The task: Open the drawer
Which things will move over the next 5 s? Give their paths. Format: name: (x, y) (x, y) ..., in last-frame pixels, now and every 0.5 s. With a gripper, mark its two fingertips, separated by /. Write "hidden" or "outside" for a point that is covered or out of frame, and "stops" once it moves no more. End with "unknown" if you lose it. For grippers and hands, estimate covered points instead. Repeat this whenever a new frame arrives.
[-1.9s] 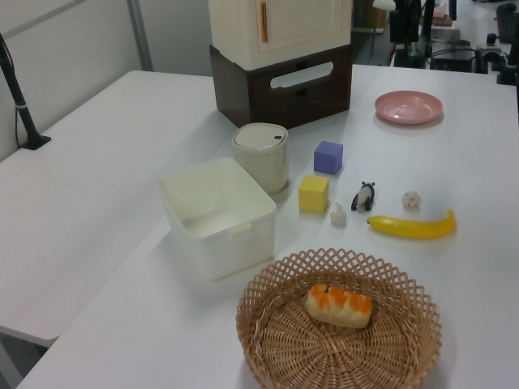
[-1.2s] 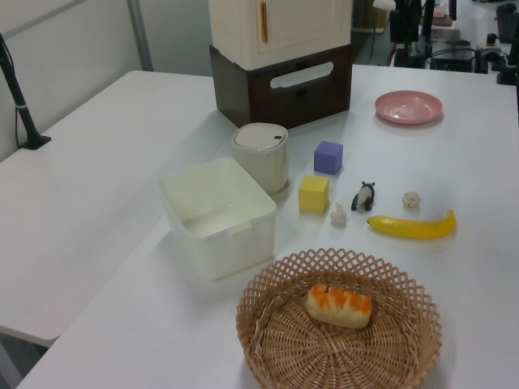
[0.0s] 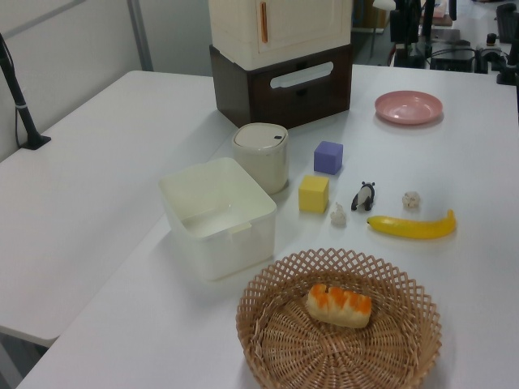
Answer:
gripper: (413, 42)/(403, 58) (409, 43)/(408, 58) (399, 41)/(403, 55) (369, 47)/(371, 64) (345, 52)/(350, 73) (323, 60)/(330, 85) (307, 65)/(316, 92) (304, 71)/(315, 96) (302, 77)/(313, 100) (304, 78)/(313, 97) (307, 78)/(310, 86)

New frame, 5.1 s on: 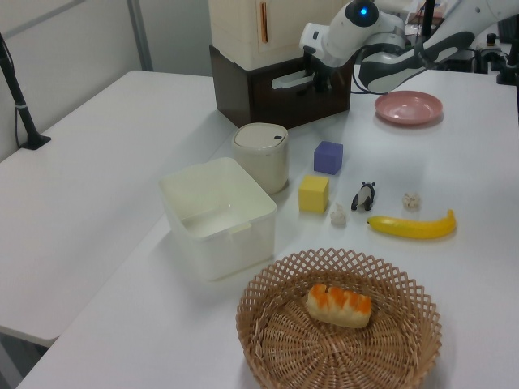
dark brown drawer with white handle: (294, 71) (294, 71) (294, 71) (295, 72) (301, 76) (309, 82) stops
gripper: (306, 78)/(310, 86) (304, 74)/(309, 83) (304, 73)/(309, 82) (307, 77)/(309, 82) (313, 83)/(315, 87) (322, 90)/(325, 95) (319, 91)/(324, 104) (325, 87)/(335, 114) (352, 77)/(355, 99) (396, 51)/(389, 66) (404, 52)/(395, 67)

